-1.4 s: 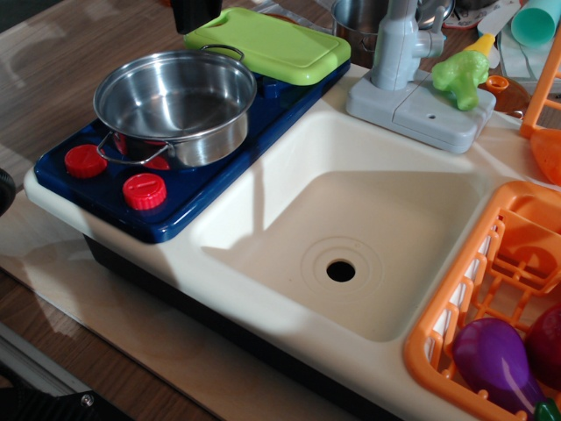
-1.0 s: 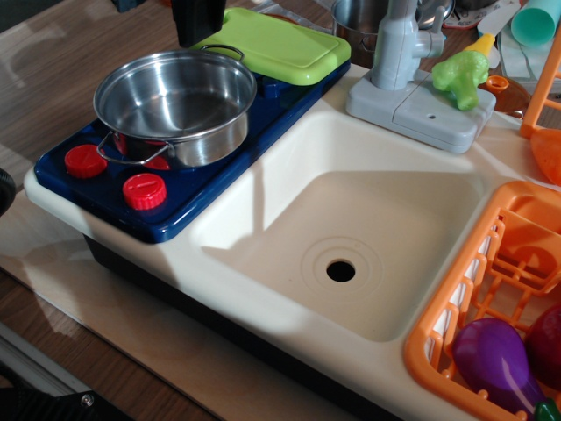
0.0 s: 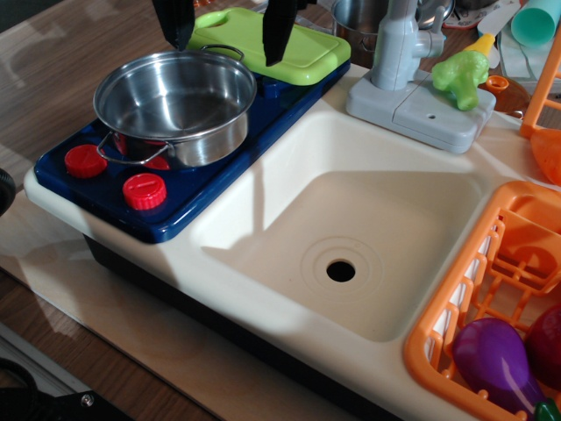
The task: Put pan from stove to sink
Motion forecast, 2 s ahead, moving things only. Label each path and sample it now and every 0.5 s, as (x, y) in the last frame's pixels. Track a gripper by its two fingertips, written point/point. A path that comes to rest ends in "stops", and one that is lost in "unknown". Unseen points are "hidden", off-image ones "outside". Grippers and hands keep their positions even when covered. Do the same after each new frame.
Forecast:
silver metal pan: (175, 108) (175, 108) (175, 108) (177, 112) (213, 129)
black robot gripper: (181, 50)/(271, 66) (190, 80)/(280, 88) (197, 102)/(288, 107) (216, 132)/(267, 134) (273, 145)/(303, 149)

